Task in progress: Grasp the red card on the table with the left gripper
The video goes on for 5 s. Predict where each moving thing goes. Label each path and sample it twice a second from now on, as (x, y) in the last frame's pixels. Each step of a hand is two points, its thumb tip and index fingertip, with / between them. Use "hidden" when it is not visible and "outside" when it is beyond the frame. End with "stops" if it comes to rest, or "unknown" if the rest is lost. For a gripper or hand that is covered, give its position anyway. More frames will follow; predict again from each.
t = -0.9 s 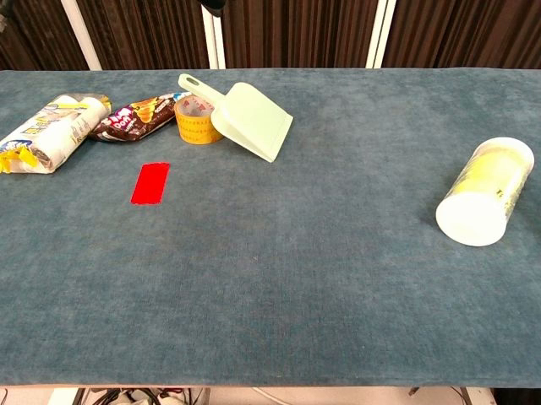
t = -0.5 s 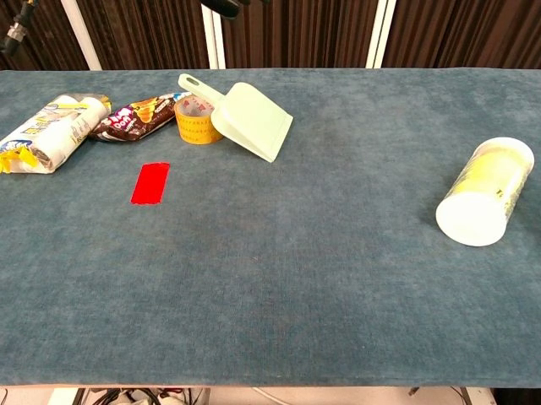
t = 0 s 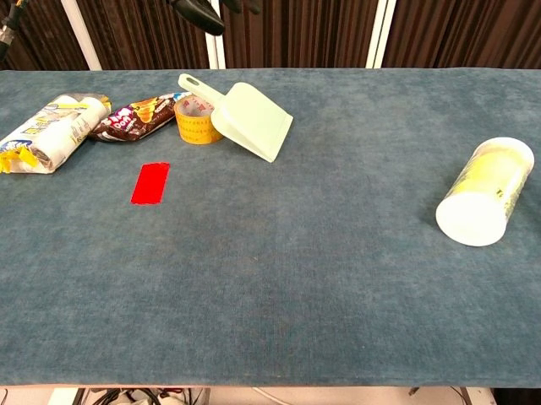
left five-fingered robot hand: (221, 31)/(256, 11) (133, 57)/(179, 15) (67, 116)/(103, 87) (103, 139)/(130, 117) (134, 154)/(153, 141) (146, 163)/(161, 153) (153, 169)/(165, 160) (155, 172)/(165, 163) (156, 173)/(165, 164) (157, 171)/(163, 167) (154, 169)/(160, 167)

